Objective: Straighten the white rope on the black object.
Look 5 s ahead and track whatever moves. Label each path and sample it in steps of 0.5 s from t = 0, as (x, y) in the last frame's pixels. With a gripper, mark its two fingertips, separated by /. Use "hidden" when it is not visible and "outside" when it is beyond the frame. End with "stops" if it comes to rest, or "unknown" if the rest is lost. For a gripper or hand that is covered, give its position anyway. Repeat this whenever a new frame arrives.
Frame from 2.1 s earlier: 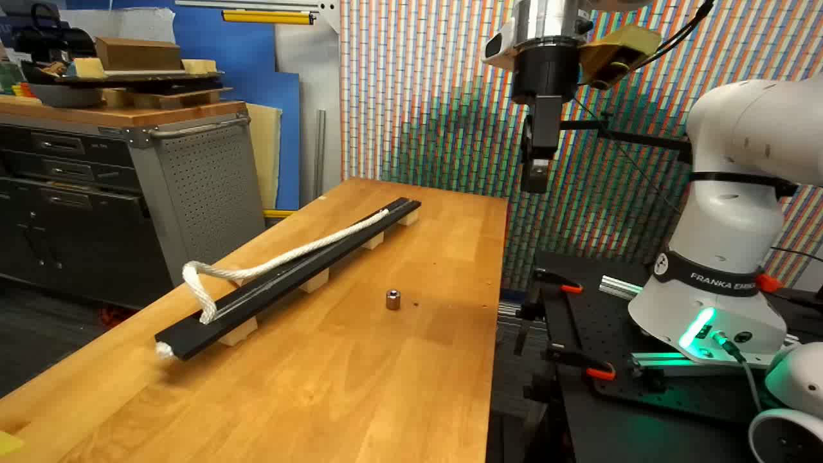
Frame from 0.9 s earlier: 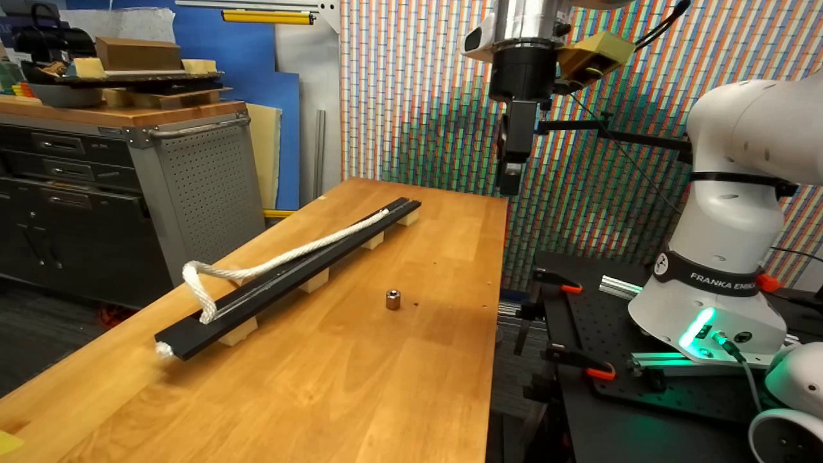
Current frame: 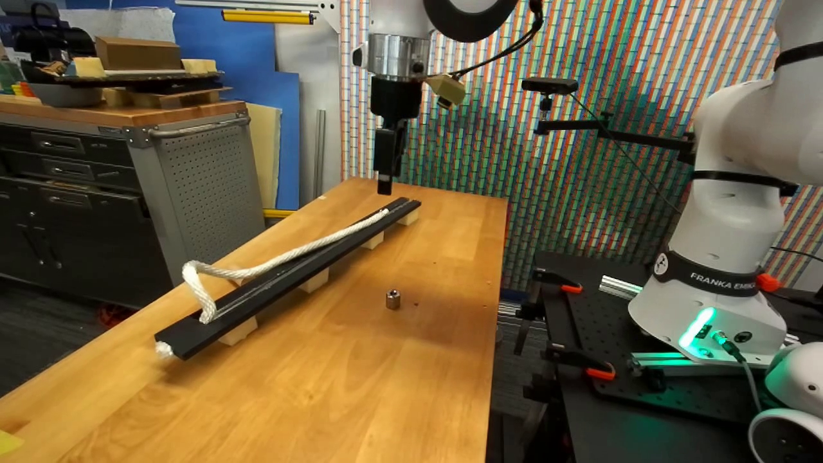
gripper: (393, 176)/(385, 194) (357, 173)/(345, 191) (343, 173)/(329, 191) (346, 176)/(335, 195) (360, 178)/(360, 196) (368, 189)/(376, 203) (369, 198)/(378, 211) (371, 205)/(380, 217) (375, 215)/(384, 228) (373, 217)/(378, 224) (372, 218)/(373, 219)

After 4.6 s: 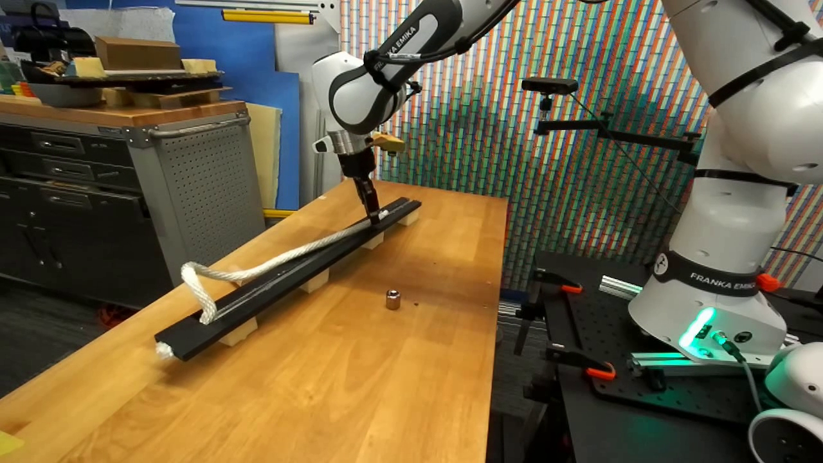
white rope: (275, 262) (279, 264) (284, 262) (288, 259) (291, 256) (294, 253) (294, 256) (293, 261) stops
gripper: (373, 217)/(377, 223) (372, 218)/(373, 219) (373, 212)/(374, 213) (377, 202)/(378, 203) (379, 186)/(380, 187) (389, 178)/(390, 179) (401, 190)/(401, 191) (399, 201)/(400, 202) (399, 201)/(400, 202) (397, 194)/(398, 195) (401, 201)/(403, 202)

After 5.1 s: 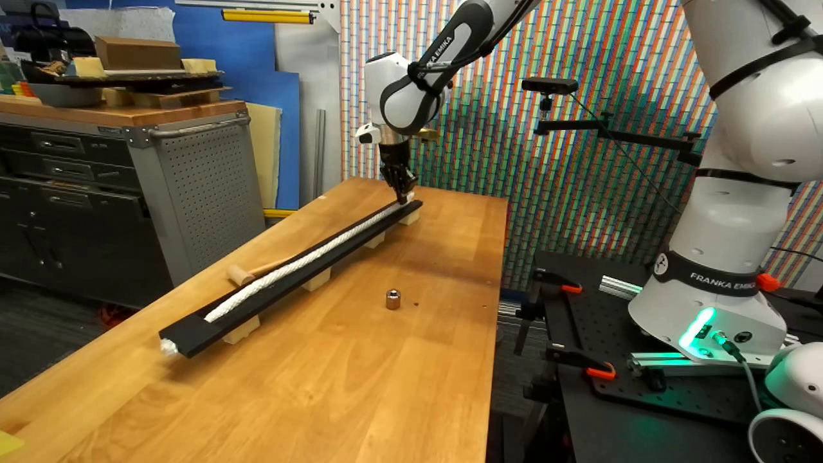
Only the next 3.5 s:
gripper: (402, 202)/(403, 203) (401, 202)/(403, 203) (399, 201)/(401, 202) (399, 201)/(401, 202) (396, 194)/(409, 201) (392, 187)/(408, 198) (387, 180)/(395, 193) (389, 177)/(389, 190)

